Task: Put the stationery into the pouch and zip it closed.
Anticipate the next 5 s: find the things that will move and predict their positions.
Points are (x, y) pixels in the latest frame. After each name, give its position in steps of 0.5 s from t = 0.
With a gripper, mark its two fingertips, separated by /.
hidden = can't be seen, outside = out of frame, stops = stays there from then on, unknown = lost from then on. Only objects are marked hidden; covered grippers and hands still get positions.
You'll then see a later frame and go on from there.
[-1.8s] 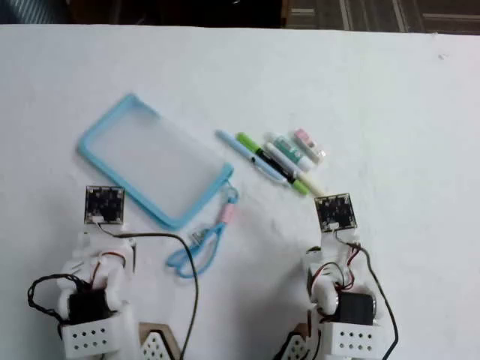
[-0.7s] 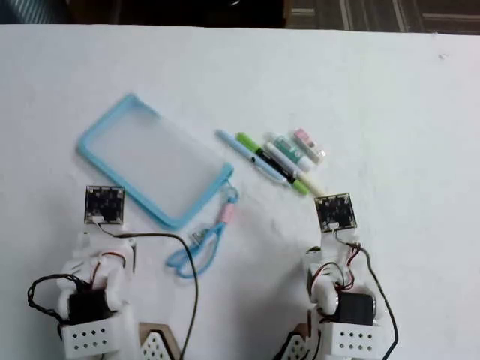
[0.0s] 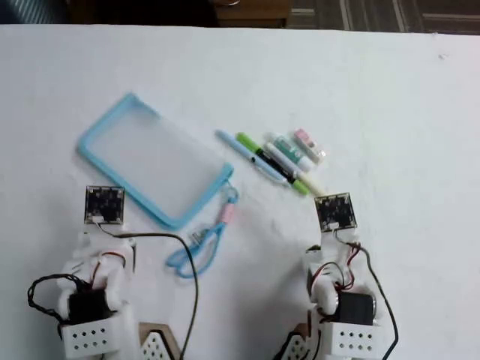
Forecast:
left gripper: (115, 237)/(123, 237) (52, 185)/(97, 178) (14, 174)/(21, 173) (32, 193)/(40, 192) (39, 198)/(47, 196) (44, 199)/(52, 197) (48, 200)/(56, 197) (48, 200)/(56, 197) (48, 200)/(56, 197) (48, 200)/(56, 197) (45, 197)/(53, 194)
right gripper: (314, 246)/(323, 245) (317, 201)/(325, 200) (253, 206)/(266, 197) (218, 228)/(237, 215) (209, 235)/(230, 221) (206, 238)/(229, 224) (203, 241)/(227, 227) (189, 245)/(215, 235) (191, 254)/(217, 246) (216, 252)/(235, 240) (230, 249)/(248, 236)

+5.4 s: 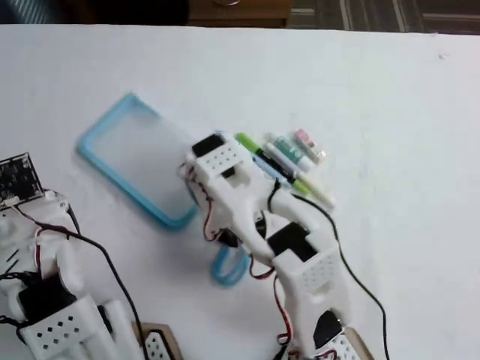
translucent pouch with blue trim: (155, 160) (155, 160) (155, 160) (155, 160) (155, 160) (155, 160) (154, 161) (188, 159) (187, 167) (147, 184) (170, 199)
left gripper: (41, 193)/(48, 191) (41, 193)/(48, 191) (34, 189)/(41, 186) (29, 185)/(37, 182) (29, 185)/(37, 182) (29, 185)/(37, 182) (24, 183)/(31, 180) (8, 178)/(12, 175) (0, 164)/(3, 160) (0, 146)/(6, 139) (0, 138)/(12, 135)
right gripper: (235, 246)/(254, 234) (230, 254)/(248, 240) (233, 255)/(245, 247) (240, 259)/(249, 253) (238, 251)/(246, 245) (227, 232)/(237, 227) (233, 164)/(244, 159) (270, 98)/(283, 94) (248, 75)/(263, 65) (185, 77)/(203, 59) (178, 119)/(190, 107)

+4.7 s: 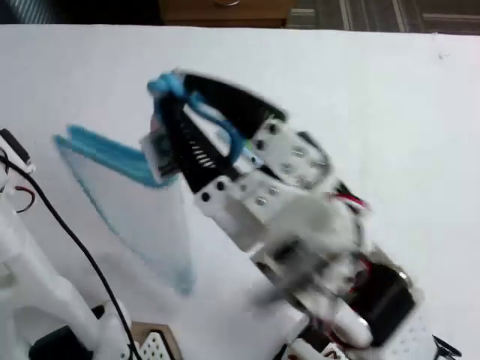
translucent pouch with blue trim: (135, 199) (174, 199) (145, 199) (158, 209) (171, 219) (183, 214) (200, 209) (215, 212) (230, 218) (244, 223) (251, 234)
left gripper: (0, 141)/(6, 133) (3, 142)/(23, 138) (26, 159)/(67, 150) (72, 153)/(112, 147) (118, 147)/(156, 145) (121, 150)/(155, 147) (70, 156)/(115, 150) (113, 143)/(158, 139) (183, 126)/(223, 125) (253, 110)/(289, 111) (229, 113)/(259, 115)
right gripper: (165, 94)/(179, 75) (181, 119)/(194, 109) (178, 86)/(195, 76) (181, 98)/(197, 86) (184, 110)/(199, 96) (195, 132)/(208, 122) (214, 163)/(227, 156) (236, 181)/(249, 173) (257, 194)/(271, 186) (279, 208)/(293, 200) (283, 207)/(296, 200)

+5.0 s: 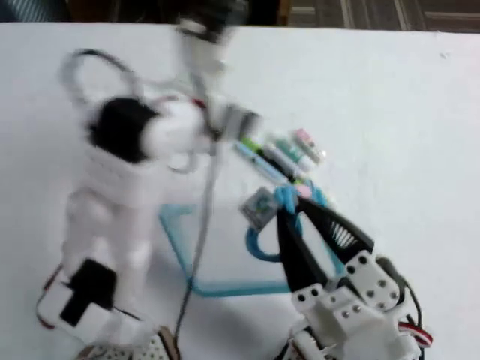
translucent pouch with blue trim: (251, 234) (219, 221) (161, 227) (150, 229) (179, 226) (188, 229) (190, 235) (171, 223) (169, 176) (156, 173) (153, 171)
left gripper: (229, 113)/(259, 115) (29, 140)/(59, 128) (11, 206)/(40, 200) (18, 209)/(55, 196) (46, 172)/(80, 162) (98, 160)/(128, 154) (155, 155)/(181, 152) (161, 148)/(171, 147) (171, 118)/(179, 119) (160, 133)/(169, 136) (146, 136)/(155, 139)
right gripper: (283, 207)/(296, 200) (245, 169)/(259, 155) (120, 142)/(134, 128) (106, 137)/(120, 125) (148, 137)/(163, 125) (182, 143)/(198, 132) (212, 150)/(229, 140) (213, 153)/(229, 142) (231, 210)/(246, 202) (223, 242)/(234, 229) (207, 229)/(217, 218)

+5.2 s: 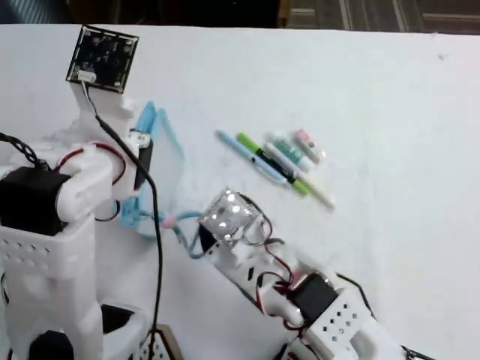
translucent pouch with blue trim: (152, 170) (150, 170) (148, 170) (148, 166) (147, 166) (156, 166) (176, 171) (187, 169) (184, 171) (181, 170) (178, 168)
left gripper: (142, 137)/(151, 139) (142, 137)/(151, 139) (142, 137)/(151, 140) (142, 138)/(151, 140) (144, 136)/(153, 138) (150, 135)/(162, 135) (125, 130)/(159, 127) (114, 172)/(161, 169) (137, 187)/(184, 185) (145, 187)/(191, 186) (148, 179)/(192, 174)
right gripper: (201, 224)/(211, 214) (170, 229)/(194, 199) (156, 235)/(174, 205) (162, 218)/(176, 208) (196, 193)/(203, 187) (216, 132)/(221, 127) (203, 84)/(210, 80) (178, 71)/(184, 67) (164, 74)/(171, 69) (169, 62)/(176, 58) (171, 55)/(178, 50)

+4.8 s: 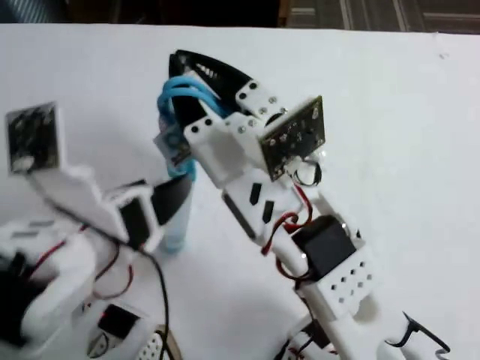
translucent pouch with blue trim: (179, 169) (177, 167) (176, 166) (172, 165) (156, 163) (162, 167) (178, 186) (194, 205) (189, 219) (183, 219) (179, 218)
left gripper: (145, 180)/(191, 175) (153, 176)/(196, 172) (162, 172)/(202, 169) (173, 169)/(209, 166) (146, 157)/(171, 157) (152, 165)/(162, 165) (150, 182)/(164, 185) (148, 200)/(165, 205) (147, 201)/(164, 207) (138, 208)/(155, 213) (131, 215)/(147, 218)
right gripper: (171, 55)/(178, 50) (172, 54)/(179, 50) (173, 54)/(179, 49) (173, 53)/(179, 49) (173, 53)/(180, 48) (186, 48)/(193, 44) (229, 35)/(237, 31) (273, 22)/(281, 19) (283, 14)/(292, 9) (278, 31)/(302, 17) (266, 59)/(324, 32)

